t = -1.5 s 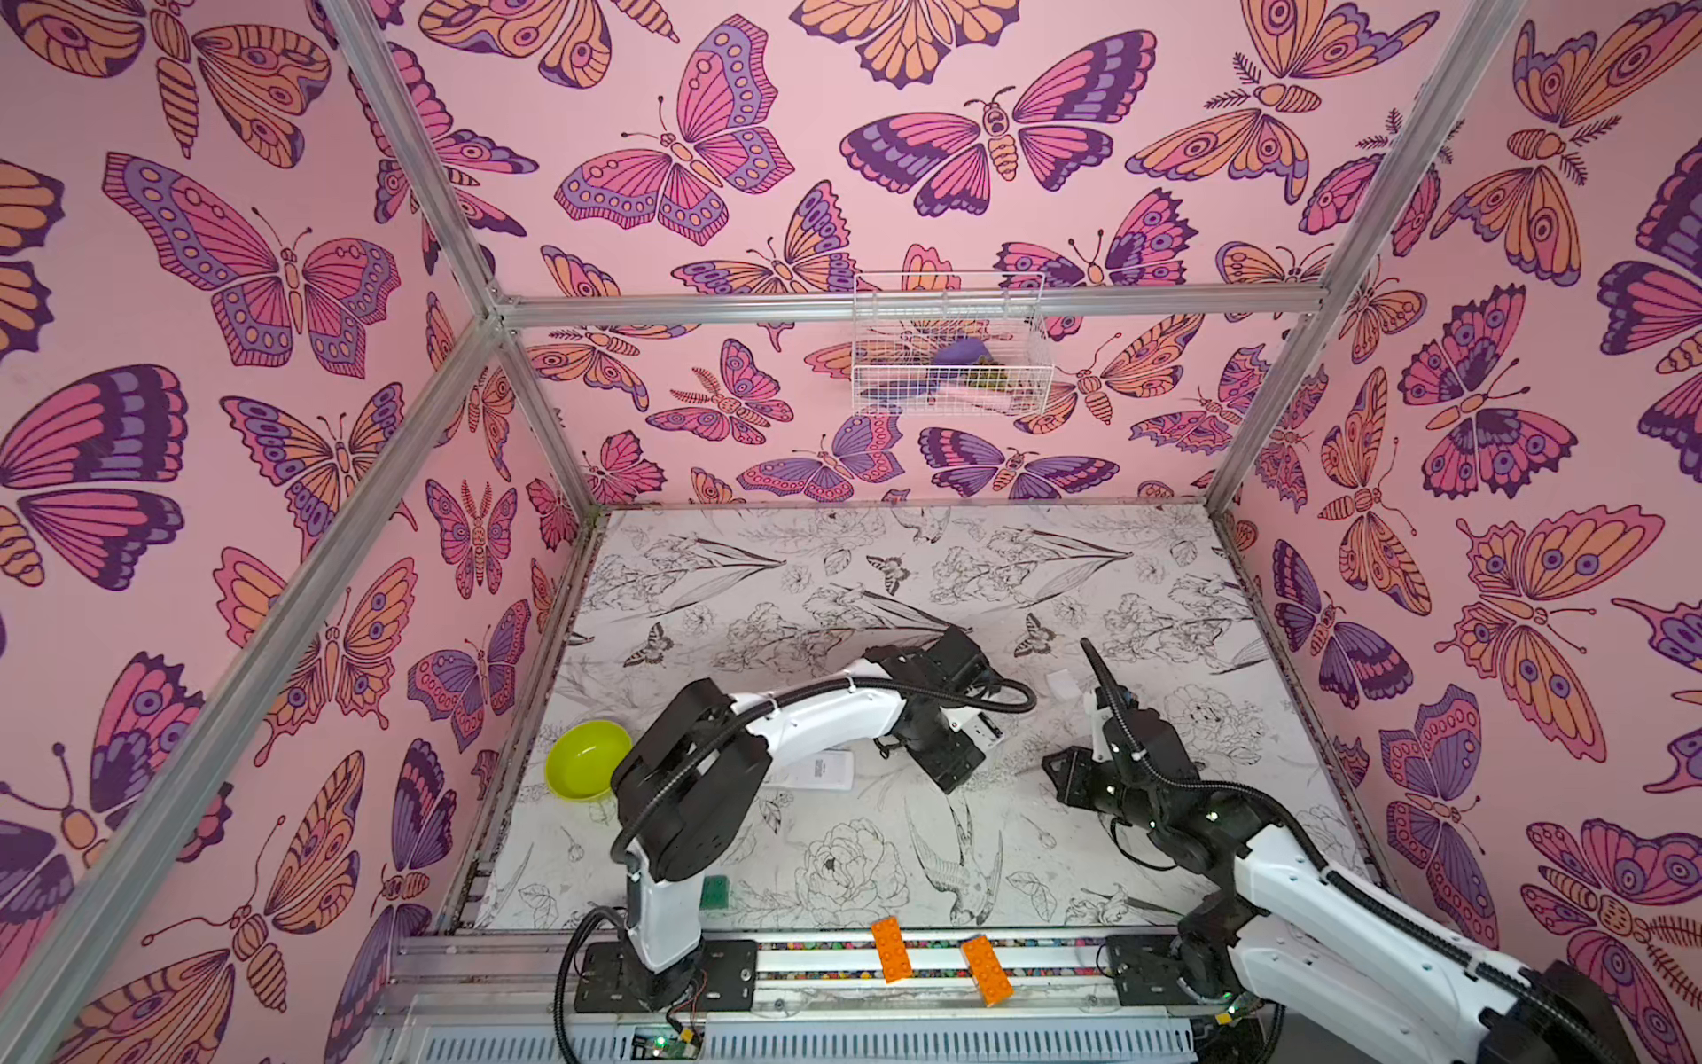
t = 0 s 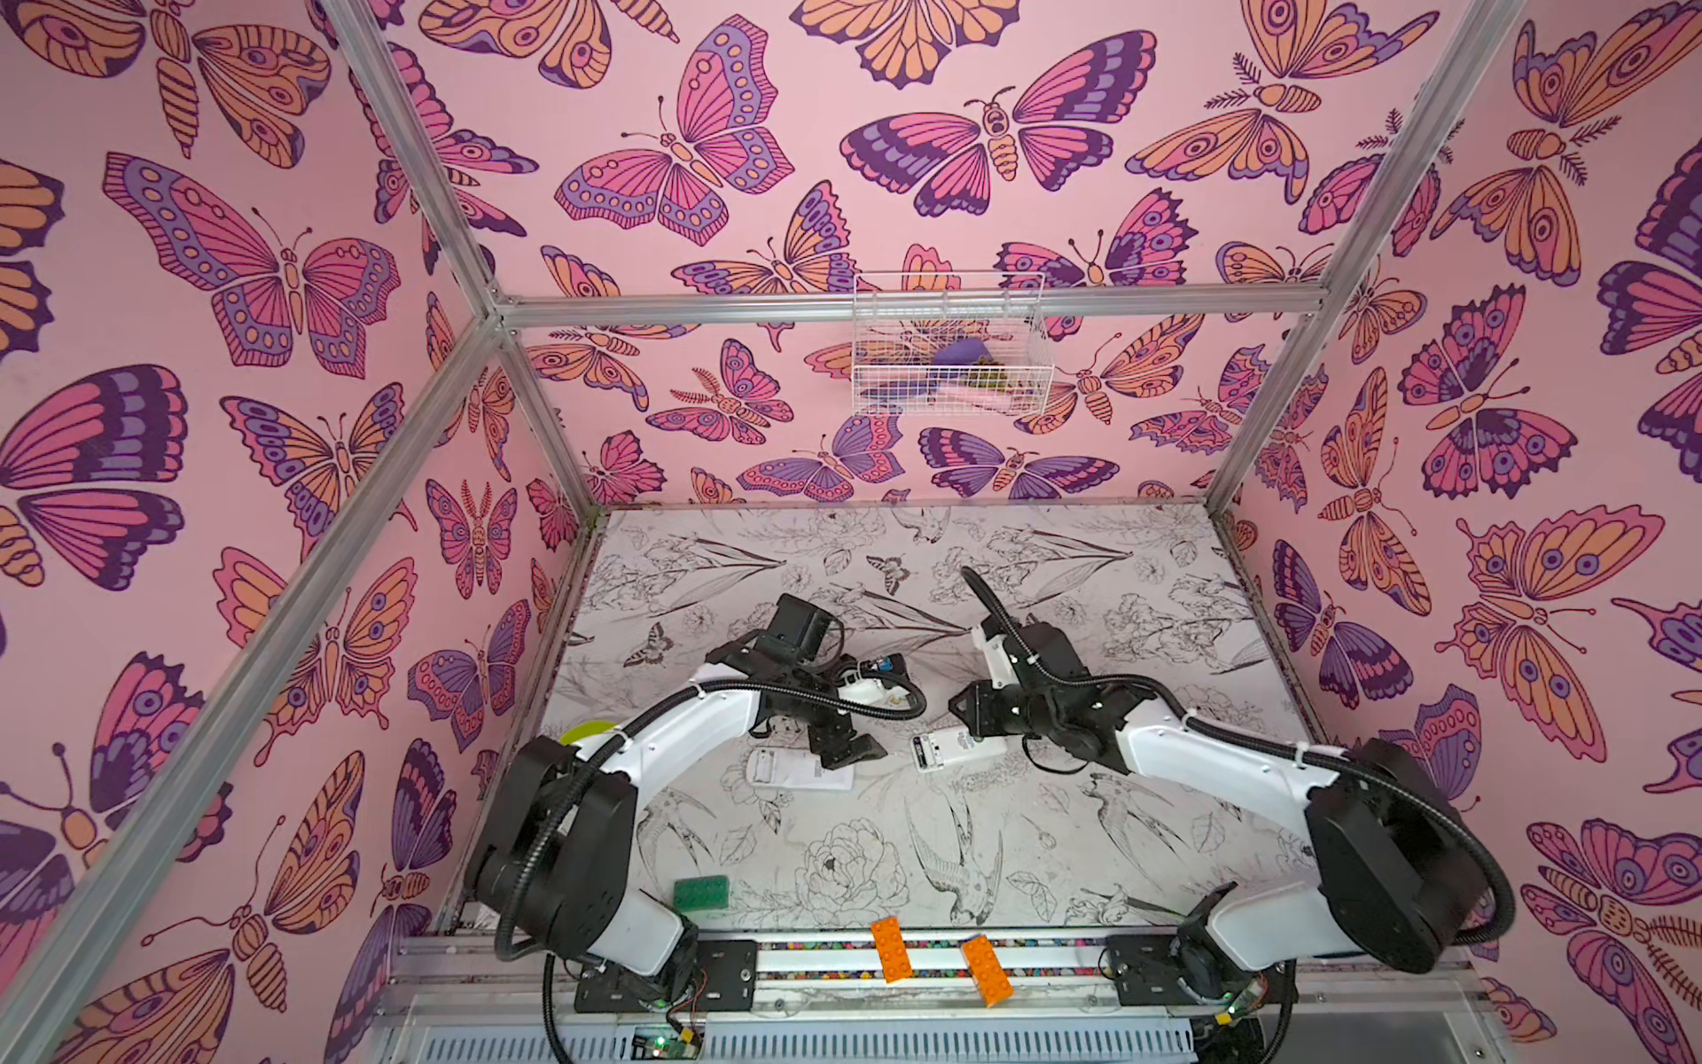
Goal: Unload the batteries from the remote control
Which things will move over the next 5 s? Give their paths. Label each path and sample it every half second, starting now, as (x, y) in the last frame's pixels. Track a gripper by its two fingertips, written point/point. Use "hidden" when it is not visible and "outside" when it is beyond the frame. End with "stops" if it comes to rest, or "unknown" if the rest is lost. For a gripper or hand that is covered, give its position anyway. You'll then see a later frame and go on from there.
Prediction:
robot's left gripper: (872, 697)/(884, 754) (910, 717)/(915, 776) (918, 723)/(924, 773) (923, 735)/(927, 771) (924, 735)/(928, 769) (924, 735)/(928, 768) (924, 733)/(929, 773) (915, 719)/(922, 773) (887, 676)/(909, 734) (809, 622)/(855, 669) (734, 640)/(793, 669)
robot's right gripper: (949, 705)/(958, 705) (965, 720)/(973, 721) (961, 732)/(968, 733) (961, 730)/(968, 732) (955, 731)/(962, 733) (957, 727)/(962, 730) (958, 737)/(964, 739) (955, 736)/(960, 739) (992, 704)/(998, 707) (1053, 728)/(1059, 732) (1065, 718)/(1074, 728)

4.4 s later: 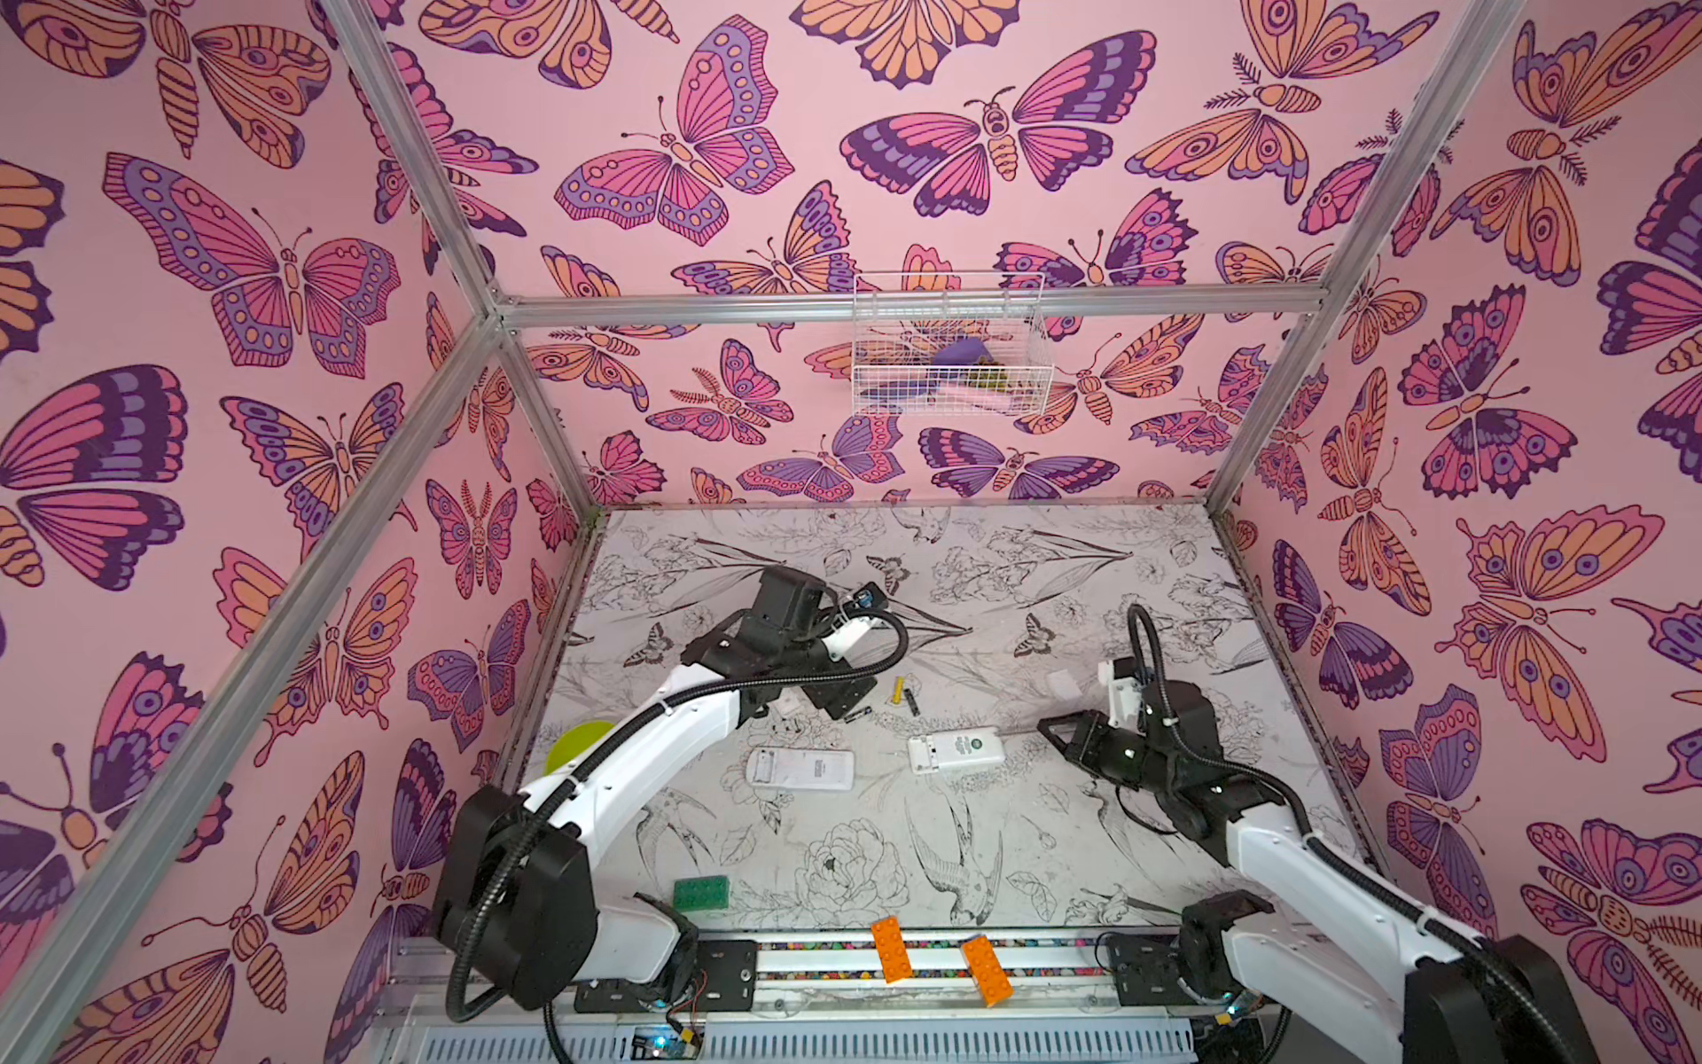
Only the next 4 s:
robot's left gripper: (830, 630)/(871, 681) (737, 633)/(796, 662) (717, 644)/(778, 667) (701, 641)/(765, 656) (697, 655)/(761, 667) (683, 661)/(748, 666) stops
robot's right gripper: (1040, 725)/(1046, 729) (1065, 719)/(1072, 727) (1067, 721)/(1083, 738) (1076, 728)/(1120, 760) (1096, 696)/(1158, 720) (1127, 673)/(1200, 682) (1110, 666)/(1178, 671) (1102, 653)/(1167, 657) (1105, 649)/(1170, 653)

